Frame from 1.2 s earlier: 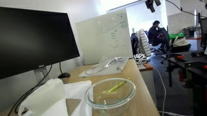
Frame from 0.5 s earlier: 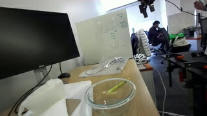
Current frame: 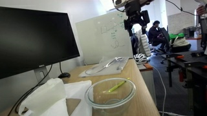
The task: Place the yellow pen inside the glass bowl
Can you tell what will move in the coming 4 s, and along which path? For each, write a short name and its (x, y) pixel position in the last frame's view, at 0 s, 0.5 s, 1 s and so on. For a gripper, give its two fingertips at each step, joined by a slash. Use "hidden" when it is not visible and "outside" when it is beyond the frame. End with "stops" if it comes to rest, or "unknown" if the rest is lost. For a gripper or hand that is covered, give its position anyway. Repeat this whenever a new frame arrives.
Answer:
yellow pen: (118, 85) (118, 85) (118, 85) (118, 85) (118, 85) (118, 85) (113, 81) (103, 72) (103, 80)
gripper: (131, 36)/(144, 34) (126, 47)/(139, 48) (124, 54)/(135, 54) (122, 69)/(135, 71) (117, 77)/(129, 80) (119, 83)/(124, 84) (118, 82)/(120, 83) (106, 71)/(107, 71) (106, 79)/(109, 80)

